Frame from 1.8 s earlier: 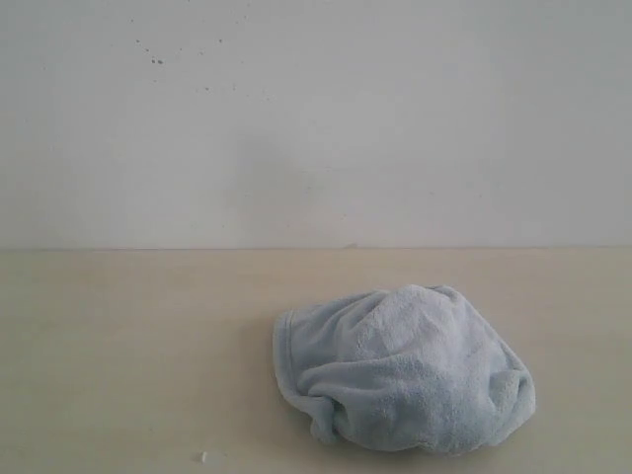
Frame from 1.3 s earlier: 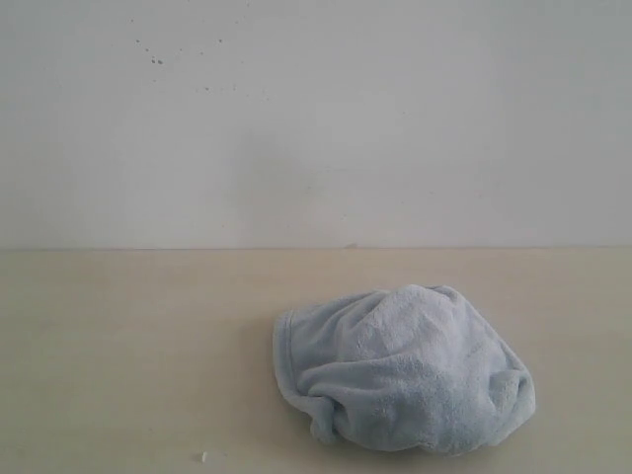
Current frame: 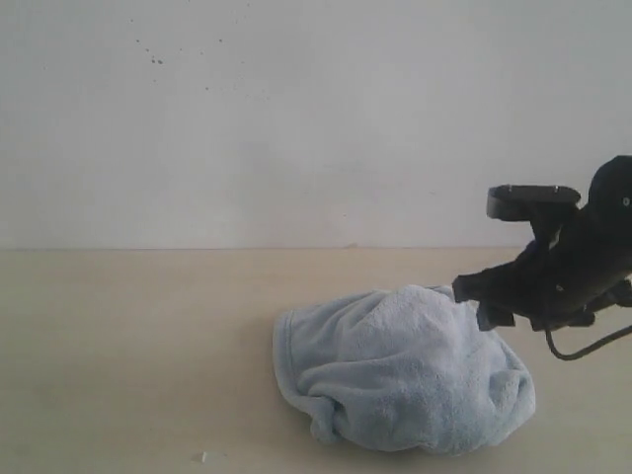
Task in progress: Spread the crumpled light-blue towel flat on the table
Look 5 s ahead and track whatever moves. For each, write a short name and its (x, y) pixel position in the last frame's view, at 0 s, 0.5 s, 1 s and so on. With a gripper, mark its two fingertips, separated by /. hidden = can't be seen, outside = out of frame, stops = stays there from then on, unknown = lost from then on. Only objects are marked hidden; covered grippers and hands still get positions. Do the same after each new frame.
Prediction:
light-blue towel: (403, 369) (403, 371) (407, 370) (473, 354) (543, 363) (529, 377) (523, 387) (522, 391) (523, 397) (520, 399) (513, 398)
left gripper: outside outside outside outside outside outside outside outside (79, 390)/(113, 417) (335, 302)/(356, 347) (402, 320)/(431, 377)
right gripper: (455, 289)/(480, 318) (470, 352)/(501, 387) (470, 346)/(511, 376) (538, 235)/(559, 257) (591, 203)/(594, 224) (558, 246)/(566, 264) (547, 275)/(555, 293) (547, 286)/(555, 305) (552, 308)/(563, 328) (544, 317)/(557, 337) (526, 321)/(539, 341)

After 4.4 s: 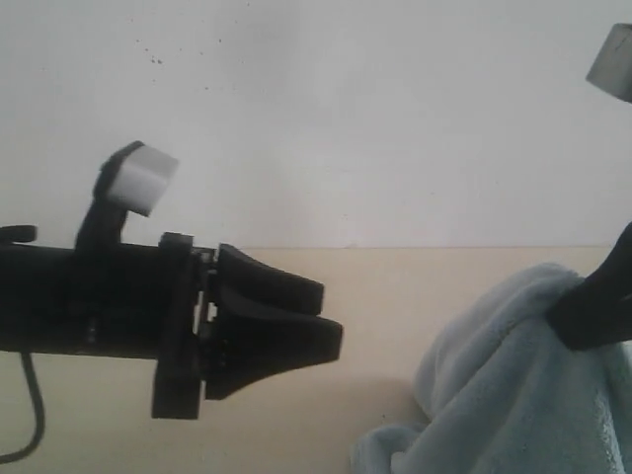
light-blue towel: (521, 399) (514, 398) (507, 397) (481, 386) (390, 329) (315, 320) (245, 382) (141, 426) (113, 435) stops
left gripper: (322, 298)/(341, 341) (389, 316)/(416, 371) (448, 331)/(476, 385) (455, 310)/(459, 323) (372, 193)/(376, 207) (291, 169)/(295, 184) (186, 298)/(188, 313) (82, 381)/(81, 399) outside outside outside
right gripper: (548, 316)/(561, 337) (530, 320)/(543, 341) (515, 323)/(528, 344) (519, 327)/(532, 348) (542, 338)/(558, 361) (537, 388)/(553, 413) (504, 443)/(519, 464) (426, 461)/(440, 472) (365, 472)/(380, 472) outside outside

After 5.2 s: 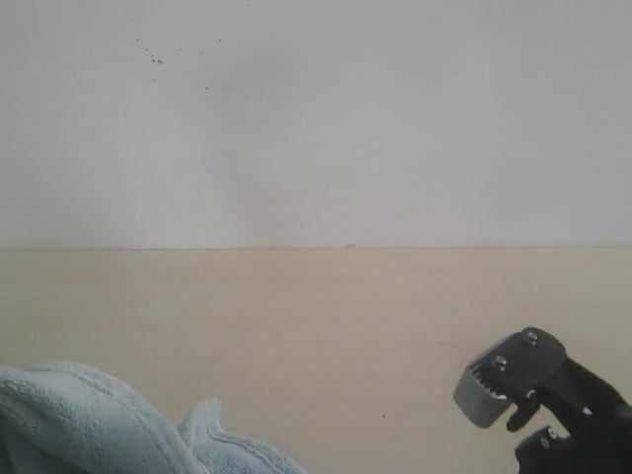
light-blue towel: (113, 435) (113, 435) (113, 435) (114, 435) (120, 436) (220, 426) (302, 411) (331, 398) (379, 390) (426, 382) (474, 373)
right gripper: outside (345, 447)/(395, 449) (288, 443)/(336, 434) (274, 460)/(318, 462) (269, 458)/(298, 469) (352, 394)/(369, 406) (460, 329)/(473, 342) (550, 285)/(557, 300) (575, 240)/(581, 256) (599, 194)/(605, 211) (624, 148)/(629, 167)

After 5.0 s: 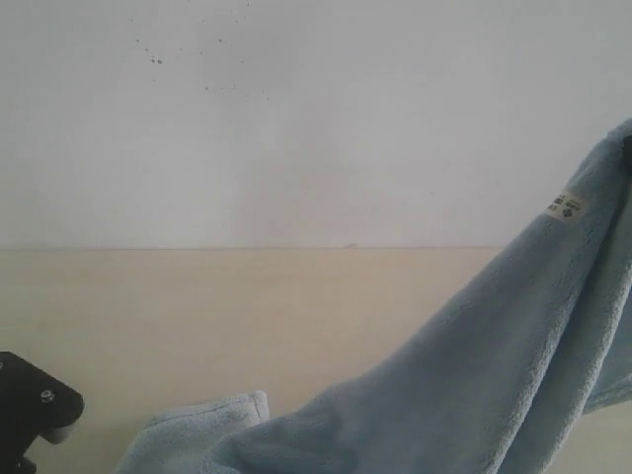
light-blue towel: (474, 373) (479, 374) (485, 375) (496, 375) (499, 375) (499, 375) (499, 375) (497, 374) (490, 373) (460, 380) (399, 400)
left gripper: outside outside (174, 466)/(188, 472) (169, 441)/(181, 472) (162, 447)/(162, 472) outside outside outside outside outside outside
right gripper: (624, 148)/(629, 167) (624, 149)/(629, 168) (623, 150)/(628, 169) (623, 154)/(628, 173) (621, 159)/(626, 177) (617, 164)/(623, 183) (612, 164)/(619, 183) (609, 163)/(616, 182) outside outside outside

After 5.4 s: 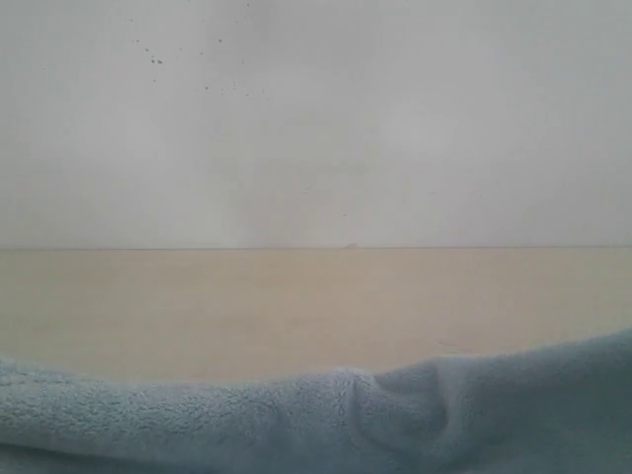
light-blue towel: (341, 421) (464, 427) (373, 425) stops
left gripper: outside outside (31, 320)/(47, 354) (29, 264)/(42, 299) outside outside outside (22, 431)/(41, 472) (39, 423)/(63, 471) (65, 411)/(96, 466) (64, 408)/(94, 463)
right gripper: outside outside (591, 271)/(624, 281) (600, 264)/(626, 276) (623, 366)/(630, 378) (627, 407)/(630, 420) (621, 449)/(630, 459) (585, 427)/(617, 404) (554, 373)/(593, 355) (541, 313)/(569, 339) (522, 314)/(558, 337)

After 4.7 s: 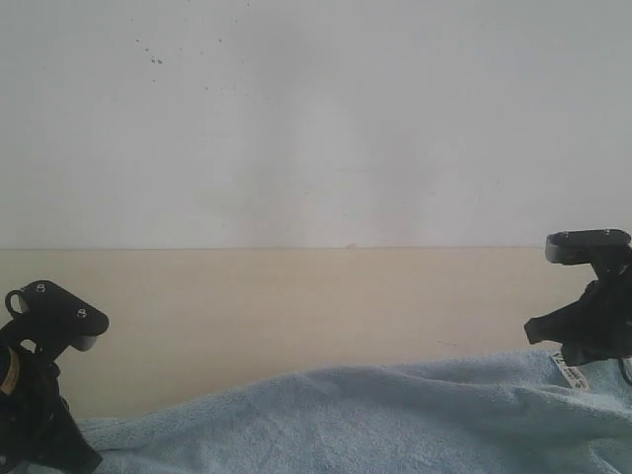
light-blue towel: (370, 423) (373, 420) (376, 417) (377, 416) (377, 416) (377, 416) (377, 416) (363, 414) (324, 408) (332, 412) (332, 412)
left gripper: (65, 411)/(96, 466) (63, 406)/(93, 461) (60, 401)/(90, 456) (30, 372)/(59, 429) (25, 394)/(31, 442) (29, 433)/(40, 472) (27, 452)/(34, 472) (23, 440)/(26, 450) (10, 377)/(13, 386) (24, 382)/(27, 391) (26, 381)/(29, 389)
right gripper: (528, 332)/(566, 355) (517, 301)/(553, 325) (506, 271)/(539, 294) (497, 243)/(527, 270) (468, 250)/(490, 285) (456, 251)/(477, 285) (456, 251)/(477, 284) (459, 244)/(480, 276) (483, 241)/(511, 264) (511, 286)/(540, 321) (536, 330)/(575, 366)

